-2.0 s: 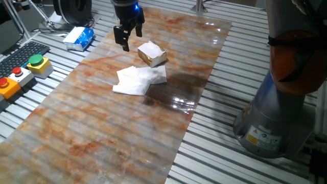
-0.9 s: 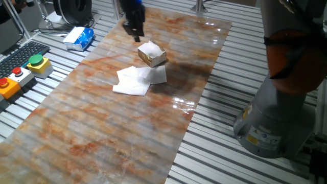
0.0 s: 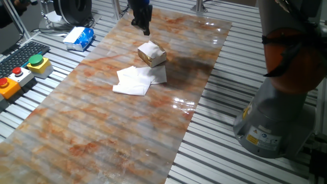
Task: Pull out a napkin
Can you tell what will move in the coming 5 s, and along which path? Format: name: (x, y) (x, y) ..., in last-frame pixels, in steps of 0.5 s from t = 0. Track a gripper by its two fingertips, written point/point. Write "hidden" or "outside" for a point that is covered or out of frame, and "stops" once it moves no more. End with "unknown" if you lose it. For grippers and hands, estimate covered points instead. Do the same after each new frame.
gripper: (147, 34)/(147, 34) (148, 35)/(148, 35) (147, 36)/(147, 36) (147, 36)/(147, 36) (147, 38)/(150, 36) (149, 44)/(153, 41) (148, 49)/(155, 43) (148, 52)/(155, 46) (148, 53)/(155, 48) (151, 54)/(155, 51) (152, 51)/(152, 51)

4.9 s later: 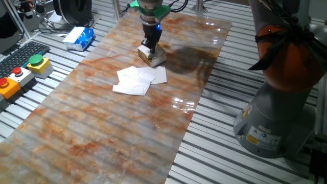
white paper napkin: (151, 50) (151, 50) (151, 50) (151, 50) (151, 50) (151, 50) (152, 50) (152, 50) (152, 48) (151, 46) (148, 44)
gripper: (152, 52)/(153, 51) (151, 49)/(151, 49) (147, 51)/(151, 48) (144, 54)/(152, 49) (145, 55)/(152, 50) (146, 56)/(153, 50) (148, 55)/(152, 51) (149, 54)/(151, 52) (149, 52)/(149, 52) (145, 48)/(145, 48) (145, 41)/(145, 41)

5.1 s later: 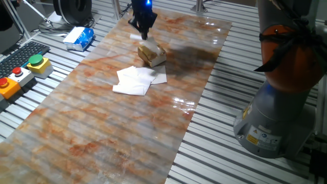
gripper: (145, 39)/(145, 39) (145, 30)/(145, 30) (145, 29)/(145, 29) (145, 29)/(145, 29) (145, 29)/(145, 29) (147, 29)/(147, 29) (147, 29)/(147, 29) (147, 29)/(147, 29) (147, 29)/(147, 29) (148, 25)/(148, 25) (147, 30)/(147, 30)

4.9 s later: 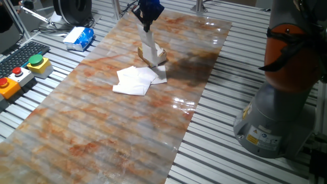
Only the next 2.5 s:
white paper napkin: (149, 44) (149, 44) (155, 65) (156, 70) stops
gripper: (147, 30)/(147, 30) (147, 30)/(147, 30) (145, 32)/(151, 30) (145, 31)/(151, 29) (148, 27)/(148, 27) (148, 20)/(148, 20)

